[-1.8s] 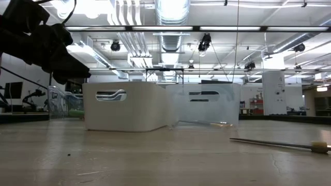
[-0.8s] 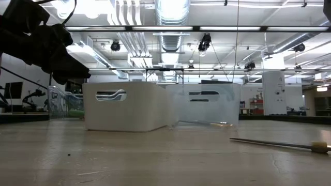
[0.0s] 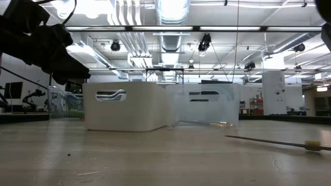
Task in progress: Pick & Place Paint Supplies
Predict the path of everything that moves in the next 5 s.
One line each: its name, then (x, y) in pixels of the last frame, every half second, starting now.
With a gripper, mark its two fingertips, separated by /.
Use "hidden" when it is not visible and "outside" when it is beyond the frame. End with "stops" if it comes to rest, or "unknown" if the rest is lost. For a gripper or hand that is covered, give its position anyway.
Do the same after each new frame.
yellow-handled scissors: (312, 146) (310, 148) (314, 148) (316, 148) (323, 149) (328, 146) (328, 139) (304, 121) (244, 86) (195, 68) (192, 110)
robot's right gripper: outside outside outside outside outside outside outside outside (244, 27)/(245, 29) (190, 21)/(191, 23) (193, 36)/(193, 36)

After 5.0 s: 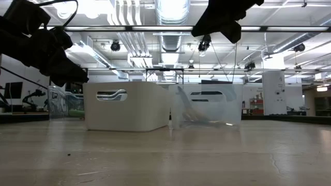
robot's left gripper: (88, 80)/(87, 75) (88, 80)/(87, 75) (88, 80)/(87, 75) (88, 80)/(87, 75) (88, 80)/(86, 75) (88, 80)/(86, 76) (88, 80)/(86, 76) (88, 80)/(86, 76) (88, 81)/(86, 77) (85, 85)/(84, 81) (85, 85)/(83, 81)
robot's right gripper: (193, 36)/(193, 36) (196, 35)/(196, 35) (202, 56)/(203, 58) (202, 74)/(206, 79) (203, 93)/(201, 90) (201, 97)/(197, 88) (200, 86)/(195, 79) (204, 91)/(192, 86) (197, 102)/(184, 97) (193, 102)/(180, 98) (193, 113)/(180, 109)

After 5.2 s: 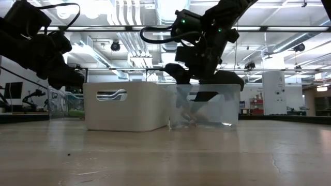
yellow-handled scissors: (189, 111) (192, 110) (194, 110) (196, 109) (196, 109) (195, 108) (195, 107) (195, 101) (187, 89) (166, 74) (145, 59)
robot's left gripper: (85, 85)/(83, 81) (85, 86)/(83, 82) (84, 87)/(82, 83) (84, 87)/(82, 83) (84, 87)/(82, 83) (84, 87)/(82, 83) (84, 87)/(82, 83) (84, 87)/(82, 83) (83, 89)/(81, 86) (82, 90)/(80, 86) (81, 91)/(79, 88)
robot's right gripper: (192, 112)/(179, 107) (190, 112)/(177, 107) (192, 115)/(180, 110) (187, 113)/(183, 111) (186, 112)/(182, 111) (184, 111)/(183, 111) (184, 111)/(183, 111) (183, 105)/(182, 105) (186, 88)/(185, 88) (165, 54)/(165, 54) (136, 39)/(136, 39)

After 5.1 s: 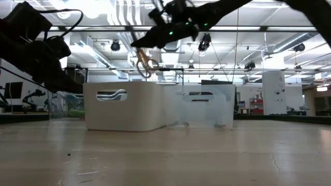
yellow-handled scissors: (141, 56) (127, 62) (117, 67) (115, 70) (114, 73) hidden hidden hidden hidden hidden hidden
robot's left gripper: (81, 92)/(79, 89) (79, 94)/(77, 92) (75, 99)/(73, 96) stops
robot's right gripper: (132, 43)/(132, 43) (113, 52)/(113, 52) (108, 54)/(108, 54) (105, 56)/(105, 56) (106, 65)/(106, 65) (106, 65)/(107, 65) (114, 39)/(113, 41) (129, 22)/(129, 24) (168, 22)/(169, 24) (212, 39)/(212, 41) (239, 46)/(238, 49)

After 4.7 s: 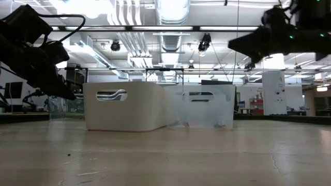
robot's left gripper: (75, 99)/(73, 97) (75, 99)/(73, 97) (75, 99)/(73, 97) (75, 100)/(72, 98) (75, 100)/(72, 98) (75, 100)/(72, 98) (75, 100)/(72, 98) (79, 84)/(76, 80) (80, 69)/(77, 63) stops
robot's right gripper: (226, 44)/(225, 46) (244, 48)/(243, 51) (253, 52)/(252, 54) (252, 55)/(252, 57) stops

